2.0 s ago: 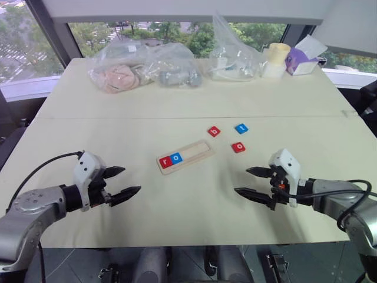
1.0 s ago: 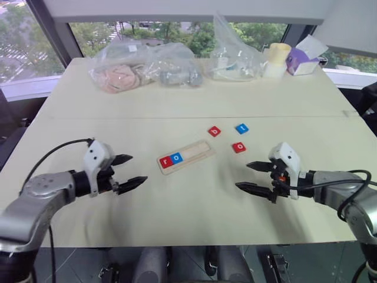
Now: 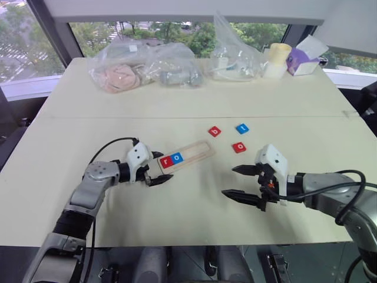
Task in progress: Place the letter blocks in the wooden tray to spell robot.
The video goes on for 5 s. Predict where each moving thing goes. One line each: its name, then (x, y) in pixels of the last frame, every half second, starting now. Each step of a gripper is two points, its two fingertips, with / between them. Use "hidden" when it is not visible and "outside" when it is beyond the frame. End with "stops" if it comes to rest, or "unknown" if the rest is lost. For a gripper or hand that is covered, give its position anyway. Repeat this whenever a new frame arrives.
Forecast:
wooden tray: (186, 157) (188, 158) (199, 175) (199, 174) (195, 173) (194, 173) stops
red letter r block: (166, 162) (168, 163) (178, 173) (178, 172) (174, 172) (171, 172) stops
blue letter o block: (176, 158) (179, 159) (190, 173) (190, 172) (186, 172) (184, 172) stops
red letter b block: (214, 131) (216, 131) (216, 131) (215, 131) (211, 131) (213, 127) (238, 113) (253, 157) (253, 169) (252, 169) (248, 168)
red letter o block: (238, 147) (241, 148) (241, 148) (240, 148) (236, 147) (233, 146) (233, 146) (230, 145) stops
blue letter t block: (242, 129) (244, 129) (244, 129) (243, 129) (239, 128) hidden (236, 127) (233, 126) stops
left gripper: (164, 154)/(174, 175) (166, 156)/(175, 175) (178, 164)/(177, 186) (172, 155)/(172, 179) (141, 132)/(150, 153) (138, 135)/(152, 154) (146, 137)/(159, 156) (167, 150)/(175, 175) (171, 158)/(176, 186) (172, 168)/(174, 198) (170, 172)/(172, 202)
right gripper: (232, 169)/(221, 192) (230, 170)/(219, 193) (234, 172)/(223, 193) (234, 165)/(220, 184) (226, 128)/(209, 140) (217, 122)/(206, 134) (241, 110)/(234, 118) (257, 157)/(248, 159) (269, 144)/(250, 152) (271, 156)/(259, 177) (259, 159)/(253, 179)

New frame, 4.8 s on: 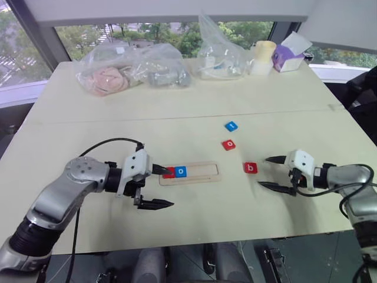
red letter b block: (252, 169) (243, 166) (218, 165) (202, 168) (195, 170) stops
red letter o block: (229, 145) (229, 145) (229, 145) (229, 145) hidden (229, 145) (229, 145) (231, 144) (246, 161) (258, 176) (260, 179)
left gripper: (172, 173)/(174, 203) (166, 171)/(169, 201) (155, 165)/(160, 193) (156, 167)/(162, 194) (157, 166)/(164, 193) (158, 160)/(166, 186) (169, 145)/(180, 171) (169, 148)/(178, 173) (173, 150)/(181, 175) (175, 155)/(182, 182) (175, 169)/(178, 201)
right gripper: (265, 159)/(257, 182) (250, 159)/(246, 175) (222, 158)/(222, 171) (206, 161)/(206, 174) (196, 153)/(196, 172) (203, 124)/(196, 149) (244, 139)/(227, 150) (233, 137)/(226, 146) (249, 157)/(234, 160) (262, 167)/(243, 171) (263, 157)/(252, 178)

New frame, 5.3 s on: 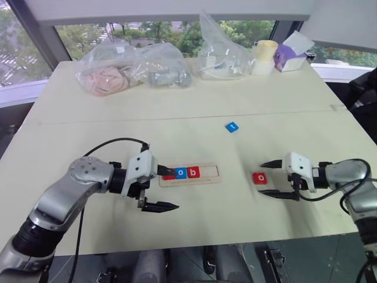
red letter o block: (259, 178) (253, 173) (217, 165) (208, 169) (207, 169) stops
blue letter t block: (232, 126) (232, 126) (233, 127) (234, 127) (234, 127) (233, 127) (233, 126) (238, 140) (239, 167) stops
left gripper: (176, 173)/(179, 206) (173, 173)/(177, 205) (169, 166)/(174, 196) (167, 162)/(173, 191) (165, 146)/(175, 173) (162, 121)/(177, 144) (164, 122)/(179, 144) (175, 139)/(186, 164) (186, 159)/(191, 189) (177, 164)/(179, 195) (170, 170)/(173, 202)
right gripper: (260, 166)/(257, 191) (256, 167)/(254, 180) (219, 158)/(219, 172) (208, 159)/(209, 177) (221, 140)/(215, 160) (238, 119)/(223, 131) (235, 121)/(224, 129) (242, 136)/(232, 140) (245, 160)/(232, 165) (246, 143)/(234, 167) (240, 159)/(239, 181)

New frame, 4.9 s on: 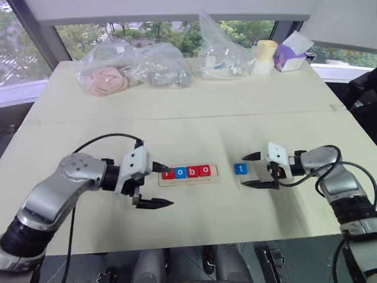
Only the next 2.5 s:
blue letter t block: (240, 169) (232, 166) (222, 166) (214, 169) (211, 167) (211, 167)
left gripper: (171, 170)/(174, 203) (167, 168)/(171, 199) (168, 167)/(172, 197) (170, 166)/(175, 196) (168, 169)/(174, 198) (167, 165)/(173, 192)
right gripper: (242, 159)/(240, 183) (233, 159)/(232, 174) (221, 160)/(222, 173) (213, 162)/(214, 175) (208, 160)/(210, 177) (212, 127)/(207, 147)

